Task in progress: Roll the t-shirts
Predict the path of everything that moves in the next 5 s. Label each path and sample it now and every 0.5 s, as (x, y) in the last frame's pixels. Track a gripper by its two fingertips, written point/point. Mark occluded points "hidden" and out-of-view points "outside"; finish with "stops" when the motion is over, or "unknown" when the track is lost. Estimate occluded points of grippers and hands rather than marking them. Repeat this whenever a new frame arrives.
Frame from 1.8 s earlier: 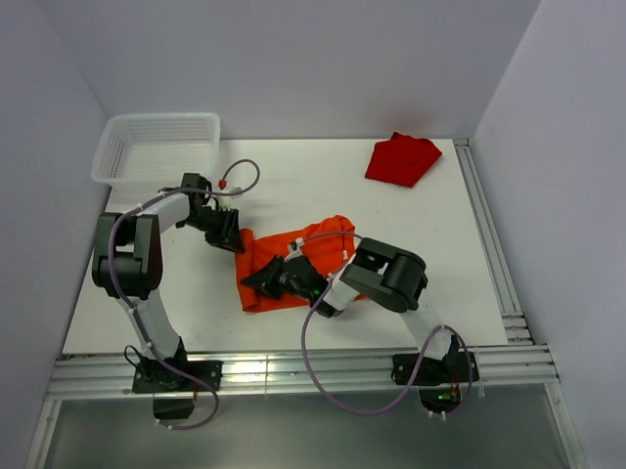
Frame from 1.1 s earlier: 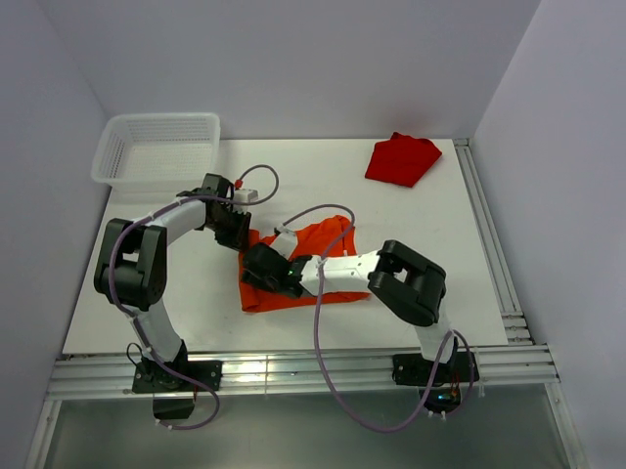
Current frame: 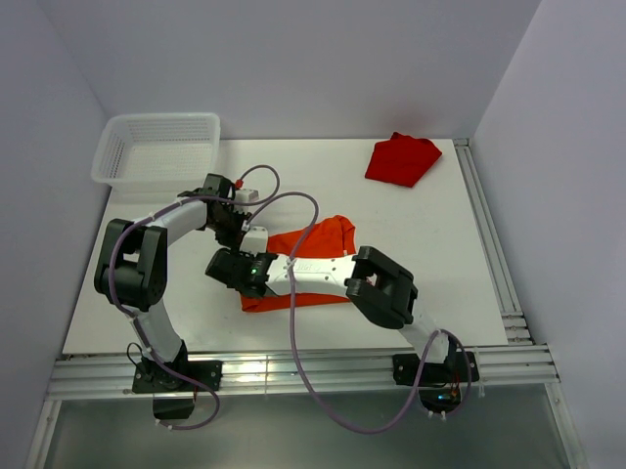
robot's left gripper: (245, 251)/(249, 252) (245, 251)/(250, 252) (240, 238)/(252, 241) (224, 225)/(236, 227) (229, 245)/(240, 246) (240, 247)/(242, 247) (241, 246)/(242, 247) (241, 246)/(243, 247) (239, 246)/(245, 247) (236, 243)/(247, 245) (226, 225)/(239, 226)
robot's right gripper: (238, 276)/(251, 277) (239, 280)/(251, 280) (244, 282)/(250, 282) (243, 278)/(246, 279) (237, 275)/(239, 277) (239, 274)/(247, 279) (239, 273)/(253, 276) (227, 268)/(241, 269) (234, 277)/(248, 277) (237, 280)/(250, 280) (243, 281)/(248, 281)

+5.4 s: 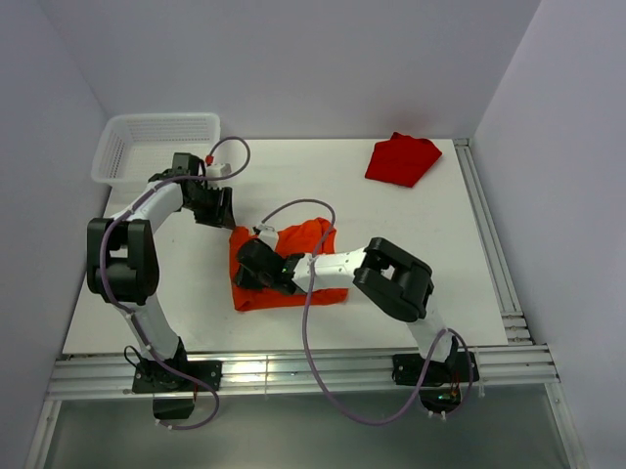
robot's left gripper: (223, 226)/(235, 227) (225, 235)/(236, 236) (236, 239)/(244, 240) (244, 242)/(246, 242) (245, 241)/(246, 241) (245, 241)/(247, 241) (245, 241)/(247, 241) (240, 236)/(252, 239) (236, 218)/(250, 221) (231, 219)/(246, 221) (228, 214)/(242, 216)
robot's right gripper: (236, 281)/(239, 281) (239, 280)/(241, 281) (243, 281)/(245, 283) (249, 280)/(254, 285) (246, 275)/(258, 279) (234, 262)/(248, 265) (232, 268)/(246, 269) (238, 271)/(252, 272) (241, 272)/(256, 273) (248, 274)/(258, 274) (247, 276)/(251, 276)

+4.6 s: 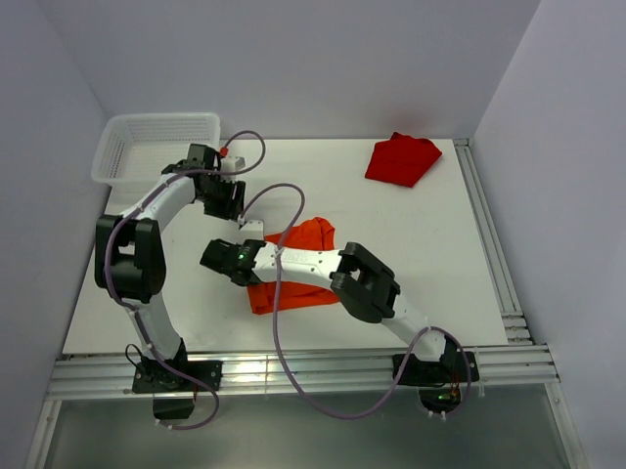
robot's left gripper: (230, 218)/(244, 221) (226, 216)/(240, 218) (231, 234)/(244, 236) (242, 246)/(254, 248) (245, 244)/(256, 248) (244, 244)/(256, 248) (244, 244)/(256, 248) (244, 244)/(257, 248) (244, 240)/(258, 245) (232, 216)/(248, 219) (225, 223)/(240, 226)
robot's right gripper: (251, 275)/(255, 275) (246, 275)/(249, 276) (250, 269)/(251, 271) (255, 268)/(255, 270) (259, 263)/(265, 271) (260, 263)/(272, 270) (239, 258)/(254, 261) (245, 270)/(260, 272) (253, 275)/(269, 276) (259, 278)/(268, 278) (252, 276)/(258, 278)

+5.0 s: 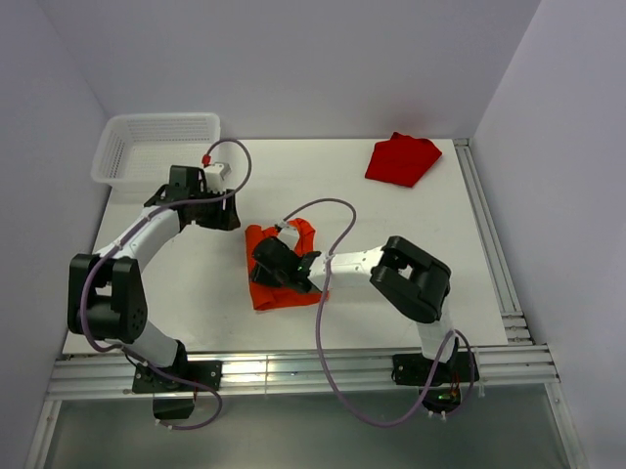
orange t-shirt: (285, 266) (279, 266) (278, 266) (279, 266) (279, 266) (281, 265) (282, 263) (284, 262) (283, 260) (276, 256) (269, 259)
robot's left gripper: (224, 221)/(240, 224) (234, 239)/(248, 242) (246, 243)/(259, 247) (247, 241)/(259, 245) (247, 241)/(259, 245) (245, 239)/(259, 244) (238, 235)/(254, 240) (232, 211)/(249, 216) (230, 209)/(246, 213) (227, 205)/(243, 210) (237, 230)/(251, 235)
robot's right gripper: (252, 276)/(259, 278) (247, 275)/(252, 277) (251, 272)/(256, 278) (258, 266)/(269, 273) (238, 258)/(250, 261) (247, 267)/(260, 269) (249, 268)/(265, 270) (252, 271)/(271, 270) (265, 271)/(277, 269) (263, 264)/(270, 266) (252, 264)/(256, 269)

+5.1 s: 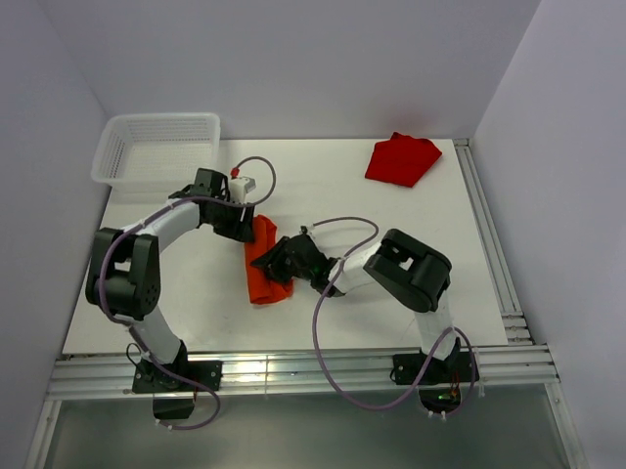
robot's left gripper: (241, 236)/(254, 240) (246, 237)/(260, 241) (248, 238)/(261, 243) (248, 238)/(261, 243) (247, 237)/(261, 242) (246, 235)/(261, 240) (243, 221)/(263, 227) (234, 218)/(254, 223) (241, 234)/(259, 238) (249, 244)/(264, 246) (255, 247)/(268, 247)
robot's right gripper: (252, 264)/(258, 270) (256, 265)/(265, 274) (260, 276)/(262, 277) (258, 274)/(271, 279) (241, 254)/(255, 257) (250, 264)/(266, 265) (255, 266)/(270, 266) (261, 262)/(271, 264) (256, 257)/(264, 261) stops

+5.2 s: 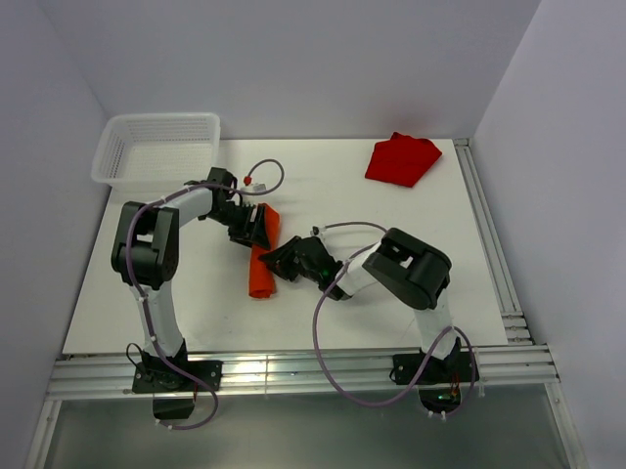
orange t-shirt: (263, 251) (264, 250) (268, 225) (229, 133) (191, 114) (169, 136) (171, 136) (173, 137) (174, 139) stops
robot's left gripper: (258, 248)/(270, 248) (266, 248)/(267, 248) (270, 221)/(272, 221) (248, 118)/(251, 118) (170, 107)/(172, 106) (166, 135)/(168, 133) (167, 137)/(168, 134) (169, 134)/(171, 131) (171, 142)/(172, 139) (169, 150)/(173, 136) (165, 153)/(171, 130)
robot's right gripper: (261, 259)/(264, 263) (262, 259)/(265, 263) (275, 248)/(286, 258) (299, 244)/(312, 254) (305, 254)/(319, 264) (295, 256)/(309, 265) (293, 256)/(307, 264) stops

